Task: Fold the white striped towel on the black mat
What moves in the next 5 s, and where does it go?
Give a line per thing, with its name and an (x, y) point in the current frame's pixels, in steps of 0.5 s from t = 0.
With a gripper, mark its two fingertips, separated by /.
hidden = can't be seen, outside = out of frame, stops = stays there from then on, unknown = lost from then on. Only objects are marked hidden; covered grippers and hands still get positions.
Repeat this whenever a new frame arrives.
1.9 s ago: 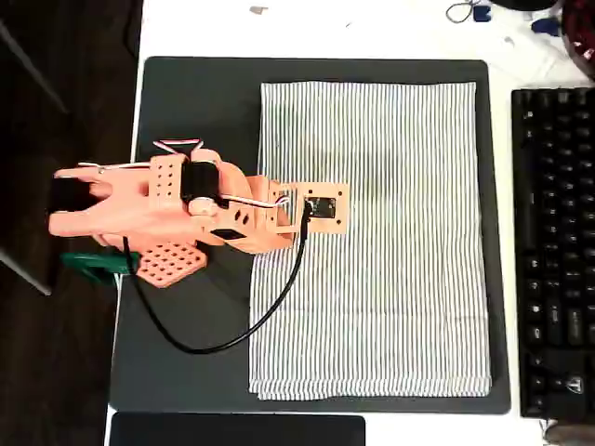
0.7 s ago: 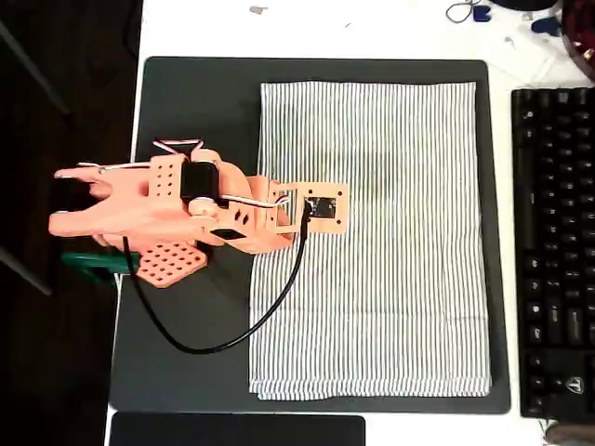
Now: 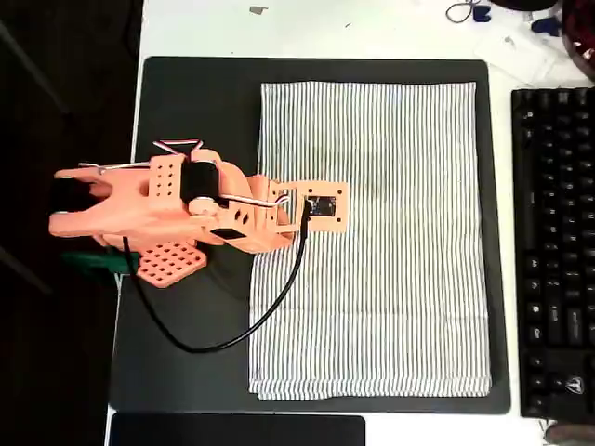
orange robot gripper: (292, 238)/(292, 229) (291, 234)/(291, 225) (287, 227)/(287, 218) (284, 220)/(283, 211) (283, 197)/(281, 187) (285, 149)/(282, 139) (310, 107)/(307, 94) (336, 90)/(336, 68) (352, 101)/(355, 72) (361, 109)/(363, 79) (365, 111)/(367, 91)

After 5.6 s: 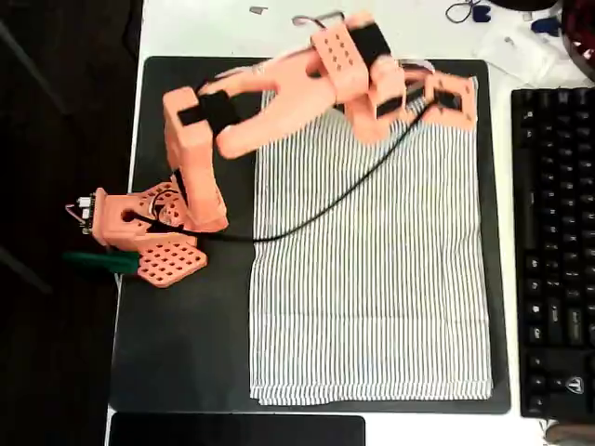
white striped towel: (370, 242) (371, 275) (372, 308) (373, 328) (373, 328) (373, 328) (367, 326) (357, 323) (360, 323) (381, 329) (402, 335)
orange robot gripper: (370, 114)/(372, 105) (370, 218)/(374, 206) (370, 321)/(377, 308) (344, 372)/(357, 361) (279, 344)/(305, 341) (253, 328)/(287, 329) (255, 323)/(285, 324) (258, 319)/(276, 319) (287, 319)/(297, 319) (352, 326)/(363, 324) (417, 332)/(429, 329)

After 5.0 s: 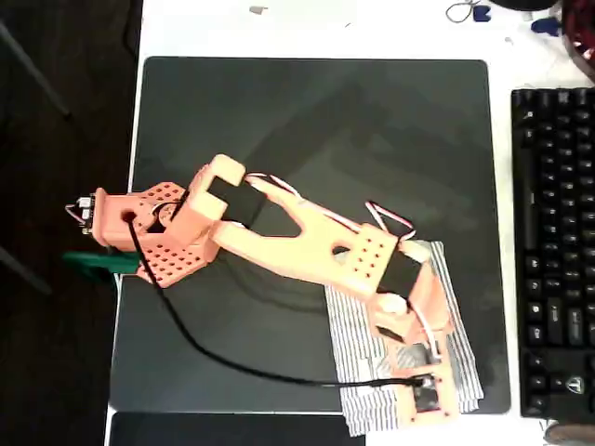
white striped towel: (402, 335) (402, 335) (402, 335) (419, 346) (424, 348) (425, 347) (429, 323) (435, 283) (441, 251) stops
orange robot gripper: (417, 332)/(429, 329) (414, 324)/(423, 318) (410, 317)/(418, 308) (439, 349)/(452, 327) (423, 314)/(436, 290) (421, 292)/(428, 271) (423, 264)/(427, 242) (423, 226)/(427, 202) (412, 201)/(416, 177) (357, 225)/(358, 209) (324, 241)/(323, 231)

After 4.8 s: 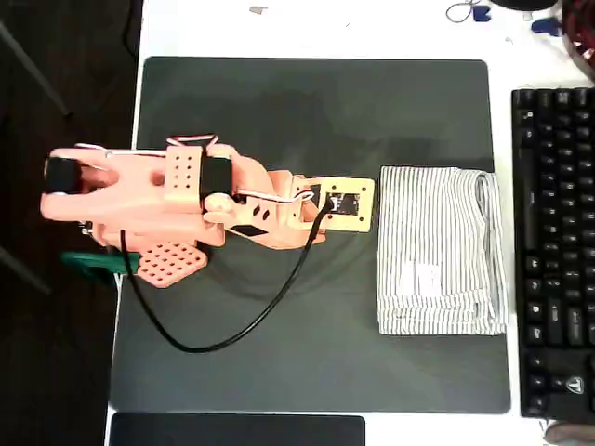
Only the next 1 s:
orange robot gripper: (324, 239)/(324, 229) (324, 241)/(323, 231) (298, 242)/(298, 232)

